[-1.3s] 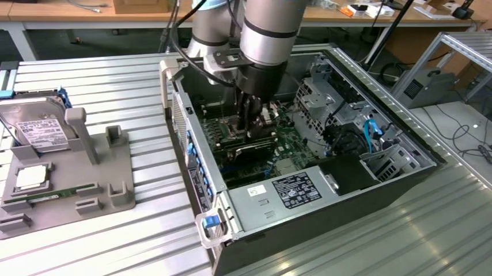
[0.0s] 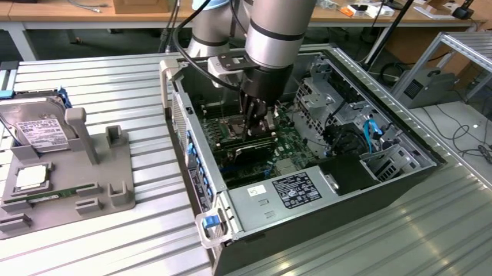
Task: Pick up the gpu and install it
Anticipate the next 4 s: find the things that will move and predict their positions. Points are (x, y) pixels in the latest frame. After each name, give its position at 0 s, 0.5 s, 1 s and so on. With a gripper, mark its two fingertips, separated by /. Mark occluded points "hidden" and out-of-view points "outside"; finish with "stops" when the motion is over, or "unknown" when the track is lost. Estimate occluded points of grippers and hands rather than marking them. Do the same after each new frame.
gripper: (247, 138)/(247, 138) (247, 138)/(247, 138) (236, 141)/(236, 142) (233, 144)/(233, 145) (233, 147)/(233, 147) (232, 149)/(232, 149) (232, 150)/(232, 150) (233, 148)/(233, 148) (242, 141)/(242, 141)

